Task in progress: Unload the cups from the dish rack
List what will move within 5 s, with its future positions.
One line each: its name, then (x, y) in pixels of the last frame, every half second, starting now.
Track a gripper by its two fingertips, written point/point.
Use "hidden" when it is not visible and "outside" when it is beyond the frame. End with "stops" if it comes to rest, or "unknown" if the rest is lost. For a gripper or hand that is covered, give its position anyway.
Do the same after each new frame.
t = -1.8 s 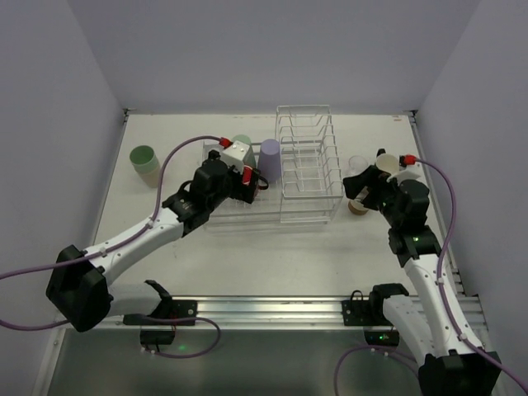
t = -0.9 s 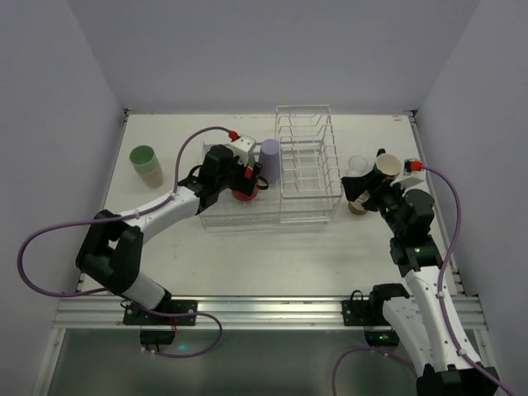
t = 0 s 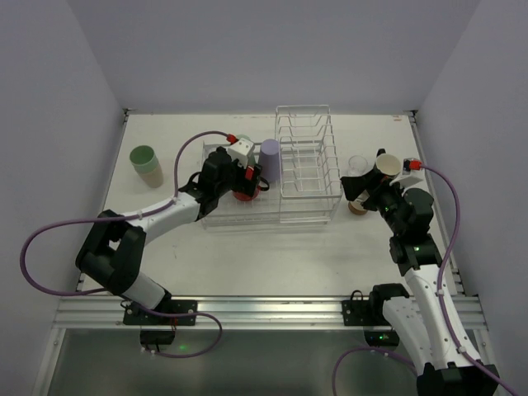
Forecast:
red mug: (247, 185) (246, 185) (243, 188) (239, 179) (239, 171) (245, 172) (256, 177) (270, 188) (314, 216) (361, 232) (387, 223)
robot's left gripper: (235, 168)/(259, 180) (235, 169)/(257, 180) (231, 173)/(253, 183) (227, 166)/(250, 173) (207, 154)/(231, 158) (225, 155)/(238, 162) (241, 166)/(245, 175) (245, 169)/(250, 180) (193, 180)/(216, 193) (185, 203)/(212, 213) (186, 205)/(212, 217)
robot's right gripper: (342, 178)/(363, 184) (340, 179)/(361, 184) (339, 178)/(360, 181) (338, 178)/(357, 176) (321, 192)/(330, 180) (288, 199)/(291, 184) (257, 194)/(261, 183) (254, 194)/(255, 192) (310, 229)/(312, 228) (356, 223)/(358, 223) (387, 203)/(389, 205)

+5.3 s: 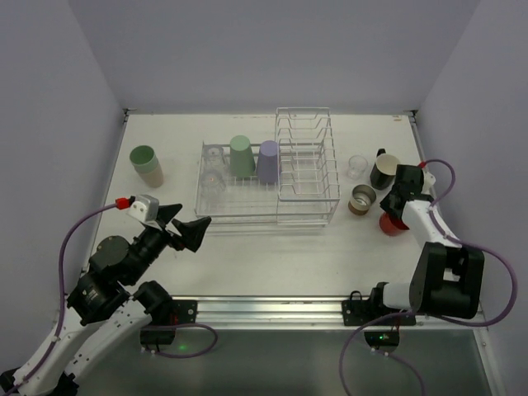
clear glass tumbler: (213, 186) (213, 186) (213, 186) (213, 186) (213, 186) (213, 186) (213, 186) (214, 184) (216, 176) (210, 178) (195, 174)
robot's left gripper: (184, 205)/(210, 217) (182, 204)/(209, 215) (164, 200)/(193, 205) (143, 202)/(175, 199) (139, 203)/(171, 198) (139, 203)/(171, 198) (143, 202)/(174, 197) (149, 198)/(180, 195) (179, 194)/(202, 197) (202, 189)/(212, 201) (210, 190)/(210, 191)
robot's right gripper: (387, 207)/(389, 209) (383, 186)/(399, 200) (340, 155)/(355, 154) (222, 177)/(238, 159) (202, 199)/(220, 179) (209, 193)/(227, 176) (203, 189)/(220, 174) (208, 184)/(222, 172) (213, 158)/(231, 148) (218, 172)/(229, 167) (210, 181)/(218, 176)

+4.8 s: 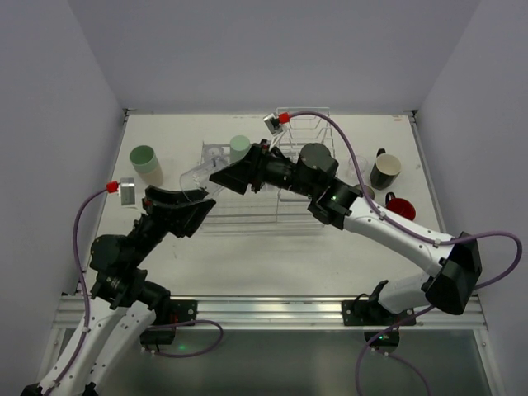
clear glass tumbler: (203, 181) (182, 165) (171, 173) hidden (168, 206) stops
robot's left gripper: (208, 189)/(214, 198) (199, 179)/(200, 180) (178, 174)/(180, 174) (175, 199)/(176, 199) (175, 211)/(177, 210) (167, 205)/(181, 201) (158, 189)/(183, 182) (164, 183)/(192, 185) (146, 176)/(177, 177) stops
robot's right gripper: (212, 177)/(220, 171) (212, 183)/(224, 177) (229, 195)/(247, 185) (239, 208)/(257, 192) (239, 218)/(255, 200) (238, 219)/(255, 200) (229, 201)/(236, 192) (201, 176)/(211, 164) (205, 155)/(221, 137) (205, 158)/(221, 139) (204, 161)/(218, 141)

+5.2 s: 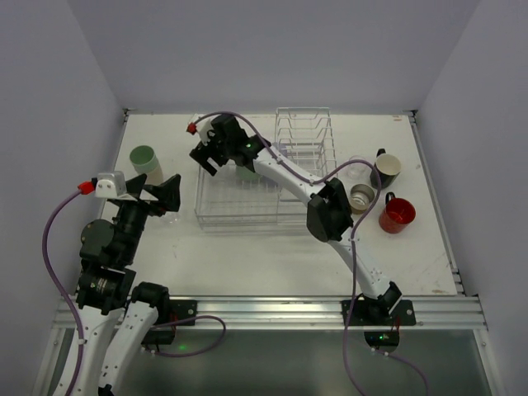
clear glass tumbler: (214, 160) (214, 165) (216, 160) (224, 151) (218, 157) (207, 169) (194, 170) (176, 155) hidden (164, 196) (165, 198)
robot's left gripper: (147, 174)/(178, 174) (147, 174)/(178, 174) (153, 174)/(183, 176) (182, 180)/(202, 184) (205, 185)/(210, 193) (209, 186)/(211, 197) (207, 185)/(207, 185) (187, 168)/(188, 168) (175, 189)/(176, 189) (172, 194)/(173, 194) (172, 199)/(173, 199)
robot's right gripper: (203, 166)/(217, 145) (203, 166)/(214, 150) (203, 142)/(217, 124) (217, 136)/(235, 122) (222, 157)/(232, 148) (210, 170)/(218, 163) (208, 172)/(214, 166) (237, 199)/(250, 184) (259, 216)/(277, 196) (269, 221)/(286, 197) (269, 221)/(288, 199)

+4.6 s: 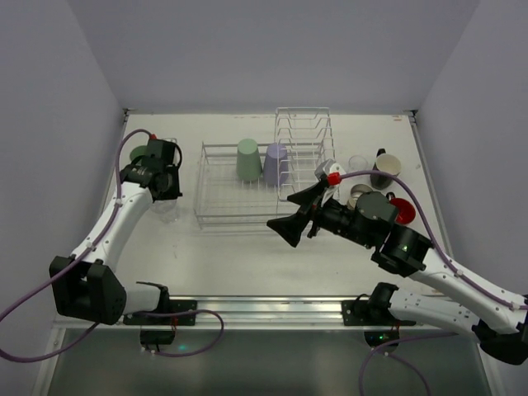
clear glass tumbler: (169, 210) (169, 210) (172, 197) (175, 187) (174, 185) (174, 185) hidden hidden hidden hidden hidden
clear glass tumbler: (164, 196) (166, 199) (169, 188) (171, 177) (170, 172) hidden (170, 170) stops
light green cup: (249, 160) (249, 160) (249, 160) (249, 160) (249, 160) (249, 160) (249, 161) (245, 163) (240, 165) (243, 177) (250, 194)
robot's left gripper: (171, 196)/(173, 196) (174, 203)/(175, 203) (179, 195)/(180, 195) (175, 185)/(192, 184) (177, 162)/(200, 160) (230, 150)/(258, 154) (237, 144)/(264, 149) (238, 146)/(256, 149) (220, 141)/(240, 143) (225, 172)/(235, 181) (231, 183)/(237, 194)
robot's right gripper: (268, 221)/(287, 198) (270, 221)/(289, 199) (270, 220)/(289, 199) (269, 219)/(289, 199) (267, 218)/(288, 198) (274, 218)/(294, 198) (276, 216)/(296, 195) (276, 216)/(296, 195) (271, 214)/(290, 194) (256, 214)/(267, 200) (258, 212)/(263, 201)

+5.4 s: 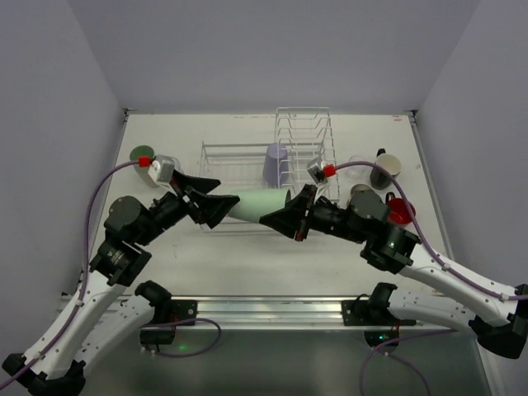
light green cup: (257, 205) (280, 256) hidden hidden (290, 251) stops
lavender cup: (276, 164) (276, 164) (276, 164) (276, 164) (276, 164) (276, 164) (276, 164) (273, 163) (252, 161) (227, 163) (226, 182)
robot's left gripper: (220, 181)/(237, 196) (176, 193)/(206, 197) (175, 194)/(206, 199) (179, 193)/(209, 199) (220, 182)/(244, 190) (255, 158)/(276, 169) (268, 153)/(287, 165) (271, 149)/(285, 158) (241, 149)/(260, 156) (209, 153)/(226, 159) (215, 177)/(219, 188)
robot's right gripper: (261, 219)/(261, 218) (284, 271)/(285, 271) (283, 266)/(284, 265) (270, 270)/(285, 254) (292, 241)/(308, 222) (304, 237)/(320, 219) (304, 236)/(320, 218) (298, 236)/(314, 219) (283, 236)/(299, 218) (258, 232)/(274, 214) (255, 221)/(270, 204)

